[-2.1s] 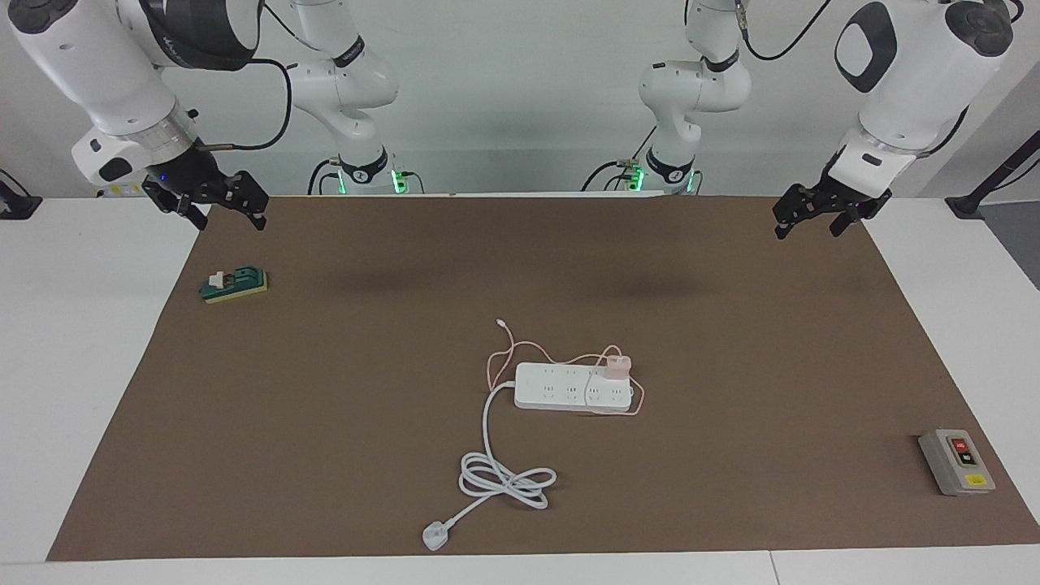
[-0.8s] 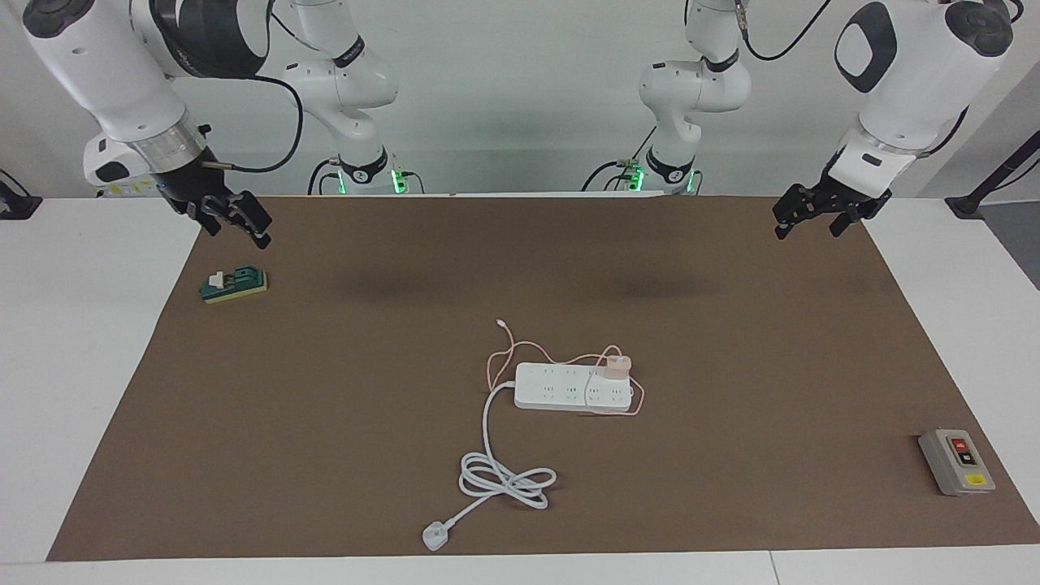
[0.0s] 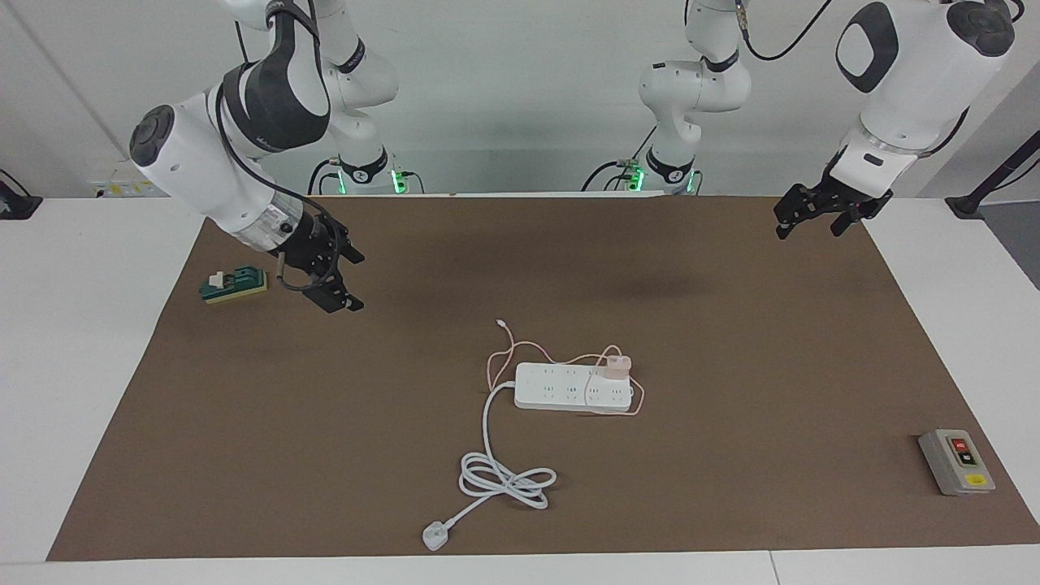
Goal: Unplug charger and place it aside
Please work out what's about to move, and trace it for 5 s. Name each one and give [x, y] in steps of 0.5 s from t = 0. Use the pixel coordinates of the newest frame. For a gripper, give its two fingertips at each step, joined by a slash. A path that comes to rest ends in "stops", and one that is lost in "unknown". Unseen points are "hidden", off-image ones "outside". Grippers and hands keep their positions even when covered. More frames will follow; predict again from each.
robot's left gripper: [784, 234]/[835, 231] [784, 234]/[835, 231] [774, 239]/[822, 232] [766, 257]/[806, 240] [749, 275]/[759, 241] [718, 326]/[715, 282] [686, 367]/[681, 322] [641, 378]/[637, 336] [632, 375]/[629, 333] [623, 378]/[621, 337] [622, 384]/[620, 343]
robot's right gripper: [361, 262]/[360, 305] [436, 296]/[426, 342] [472, 336]/[460, 381] [509, 349]/[504, 392] [544, 354]/[545, 395] [539, 357]/[540, 396] [536, 354]/[540, 392] [523, 361]/[527, 398] stops

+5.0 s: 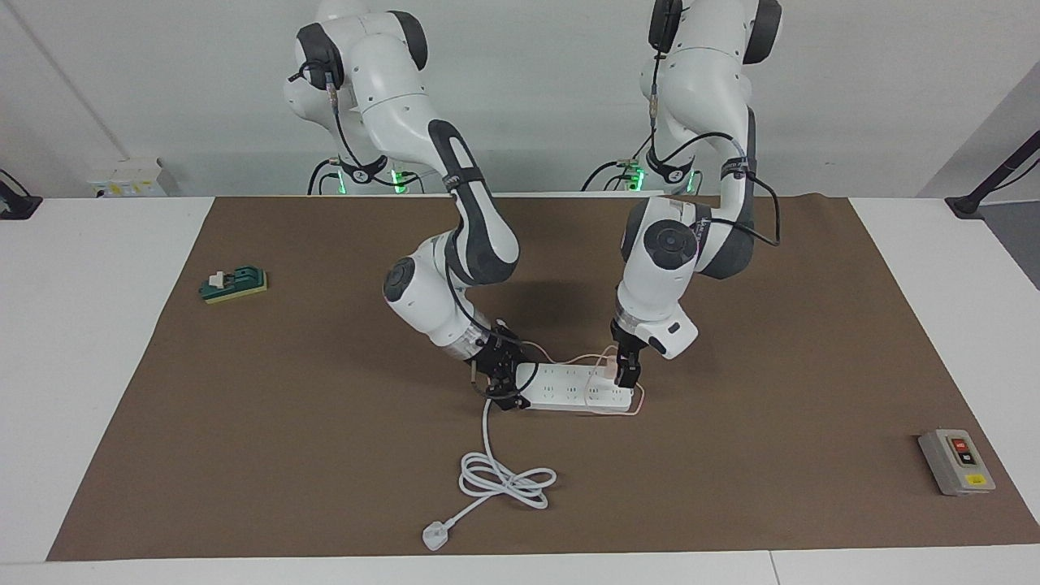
pink charger with cable: [618, 367] [618, 367] [618, 367] [618, 367] [618, 367] [618, 367] [647, 320] [671, 318] [732, 324] [775, 310] [780, 298]
robot's left gripper: [622, 383]/[620, 343] [622, 388]/[619, 348] [622, 389]/[619, 349] [622, 387]/[620, 353] [623, 379]/[622, 366] [622, 379]/[622, 365] [656, 325]/[657, 310] [668, 331]/[673, 317] [735, 338]/[746, 328] [798, 314]/[813, 307] [780, 303]/[793, 301]
robot's right gripper: [527, 366]/[527, 405] [530, 366]/[530, 405] [532, 367]/[531, 403] [532, 367]/[532, 403] [532, 367]/[532, 403] [532, 367]/[532, 403] [532, 367]/[532, 403] [532, 366]/[532, 403] [536, 365]/[536, 403] [535, 359]/[536, 397] [502, 334]/[511, 369]

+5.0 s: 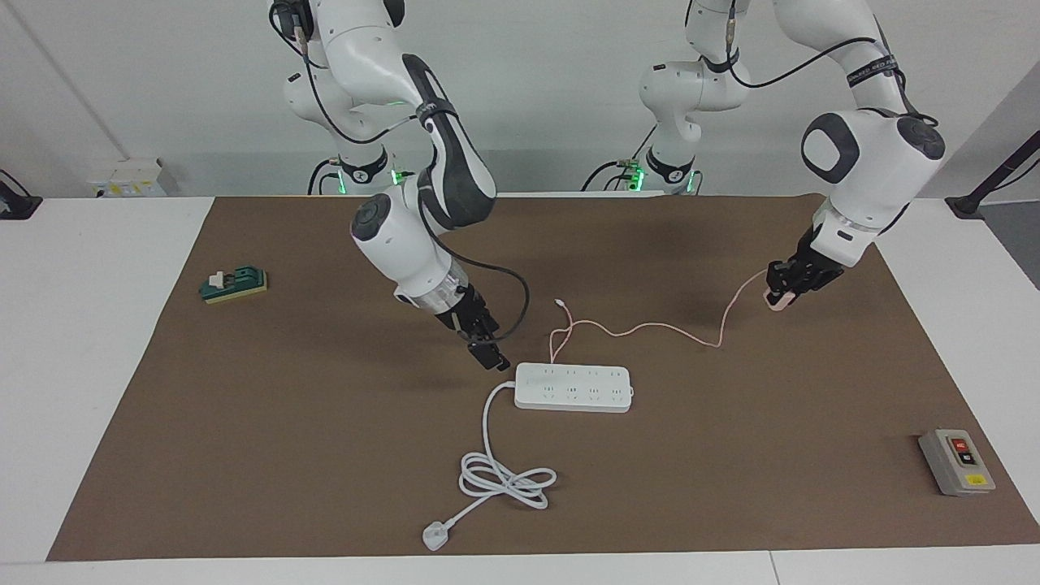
pink charger with cable: [780, 297] [759, 281] [751, 288] [753, 298] [756, 305] stops
robot's left gripper: [776, 302]/[789, 301] [751, 282]/[763, 284] [746, 291]/[756, 293] [748, 303]/[759, 305] [742, 301]/[771, 307] [763, 294]/[796, 303] [806, 257]/[844, 256] [799, 224]/[843, 217] [805, 221]/[853, 212] [796, 230]/[845, 222] [794, 232]/[844, 225]
robot's right gripper: [497, 332]/[507, 367] [425, 296]/[437, 333] [399, 277]/[409, 313] [342, 271]/[368, 299] [280, 253]/[320, 269] [269, 248]/[316, 258] [256, 249]/[303, 258] [207, 251]/[257, 256] [203, 252]/[256, 251] [202, 244]/[256, 243] [206, 240]/[260, 239]

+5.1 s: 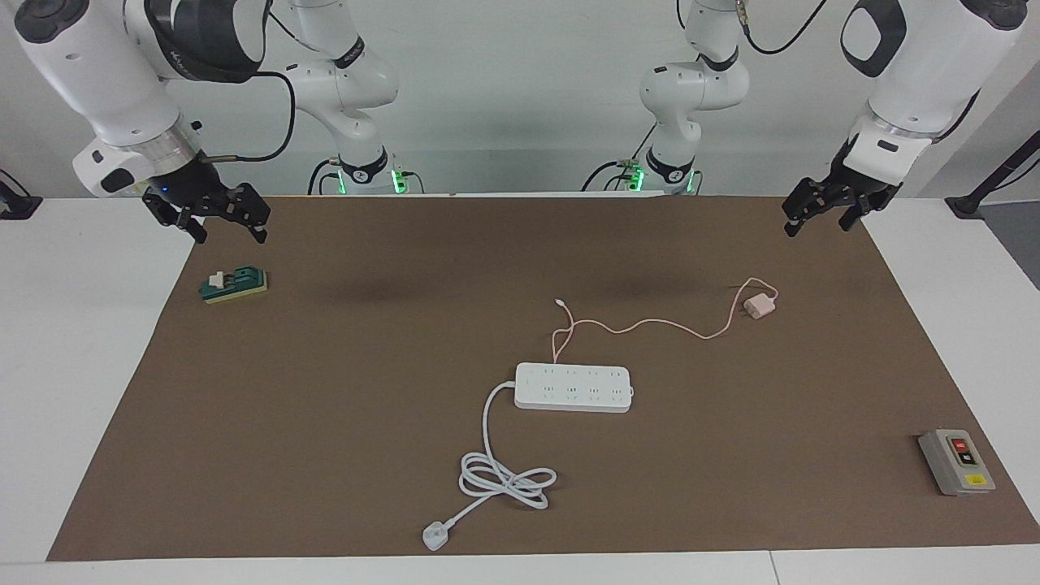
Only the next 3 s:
robot's left gripper: [793, 231]/[843, 225] [780, 230]/[830, 228] [775, 231]/[825, 230] [773, 227]/[823, 227] stops

